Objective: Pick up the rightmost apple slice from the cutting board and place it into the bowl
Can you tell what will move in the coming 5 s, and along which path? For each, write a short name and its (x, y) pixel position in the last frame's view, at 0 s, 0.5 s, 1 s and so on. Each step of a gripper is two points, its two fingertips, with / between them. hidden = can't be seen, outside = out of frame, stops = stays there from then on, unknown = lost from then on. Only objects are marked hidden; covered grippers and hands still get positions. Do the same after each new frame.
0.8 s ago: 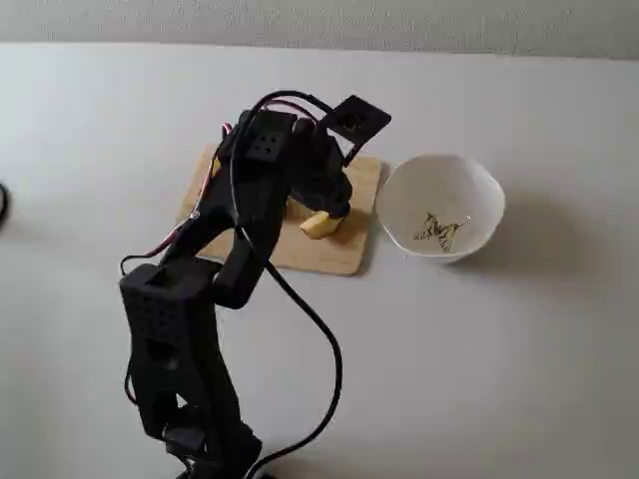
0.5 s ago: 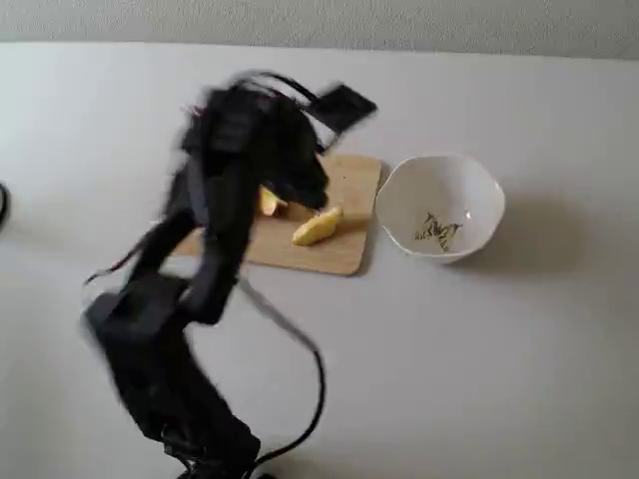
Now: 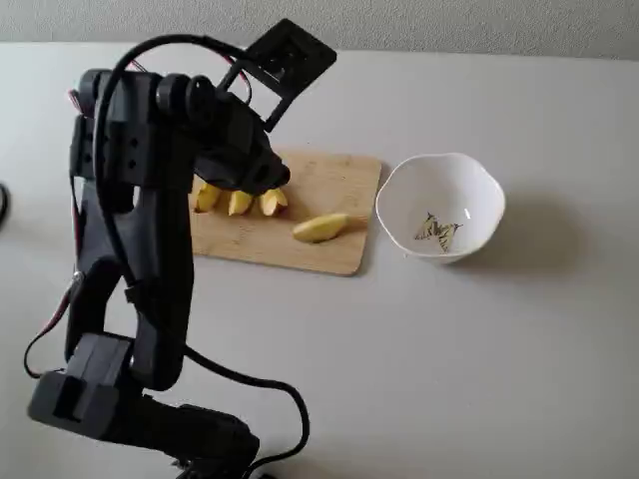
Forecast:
yellow apple slice: (321, 228) (321, 228) (321, 228) (321, 228) (322, 229) (322, 230) (325, 226) (339, 200) (372, 201) (418, 219) (425, 230)
black robot gripper: (280, 184)/(274, 182) (280, 184)/(274, 182) (297, 187)/(289, 185) (313, 190)/(305, 188) (325, 211)/(311, 201) (336, 232)/(318, 215) (346, 244)/(326, 221) (354, 215)/(340, 196) (387, 215)/(373, 197) (436, 234)/(420, 216) (407, 206)/(393, 181)

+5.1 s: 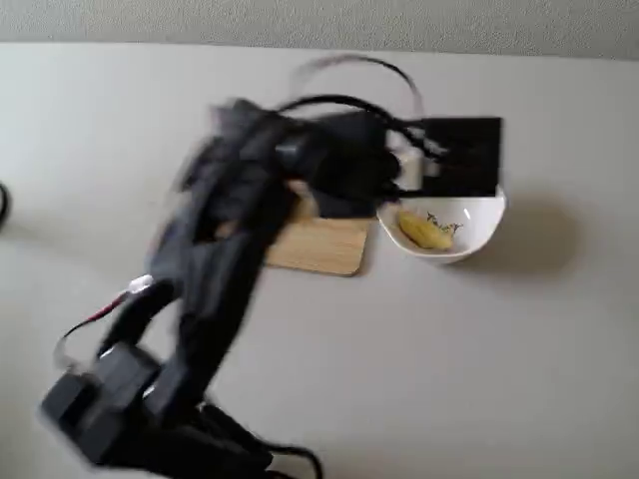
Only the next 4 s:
black robot gripper: (397, 198)/(383, 172) (188, 289)/(182, 281) (248, 334)/(243, 326) (276, 355)/(272, 346) stops

